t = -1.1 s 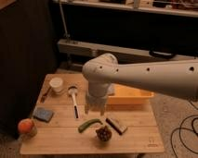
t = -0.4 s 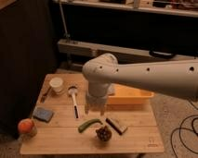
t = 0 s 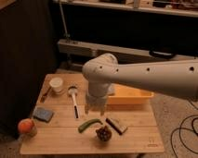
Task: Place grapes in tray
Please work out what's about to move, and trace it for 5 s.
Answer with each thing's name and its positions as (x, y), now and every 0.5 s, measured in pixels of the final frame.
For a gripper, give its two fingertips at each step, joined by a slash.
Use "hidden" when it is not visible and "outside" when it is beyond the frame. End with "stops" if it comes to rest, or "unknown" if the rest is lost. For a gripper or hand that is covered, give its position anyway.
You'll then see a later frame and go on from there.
robot's right gripper: (86, 111)/(103, 112) (86, 111)/(103, 112) (86, 111)/(103, 112) (86, 111)/(103, 112) (95, 114)/(112, 117) (105, 122)/(122, 128) (100, 122)/(116, 127) (97, 123)/(112, 128) (95, 126)/(111, 130) (95, 128)/(110, 132) (99, 132)/(104, 134)

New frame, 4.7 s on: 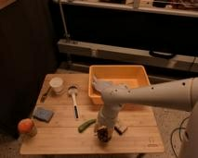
bunch of dark red grapes: (104, 134) (104, 132) (105, 129) (110, 119) (121, 96) (128, 86) (127, 88) (125, 88) (128, 85) (131, 81) (133, 84)
robot's right gripper: (95, 130)/(108, 134) (101, 133)/(102, 133) (104, 128)/(106, 128) (109, 118)/(110, 119) (120, 93)/(121, 94) (127, 82)/(128, 83) (125, 88)/(127, 89) (122, 81)/(123, 82) (126, 72)/(127, 73) (130, 76)/(131, 76) (130, 81)/(134, 83)

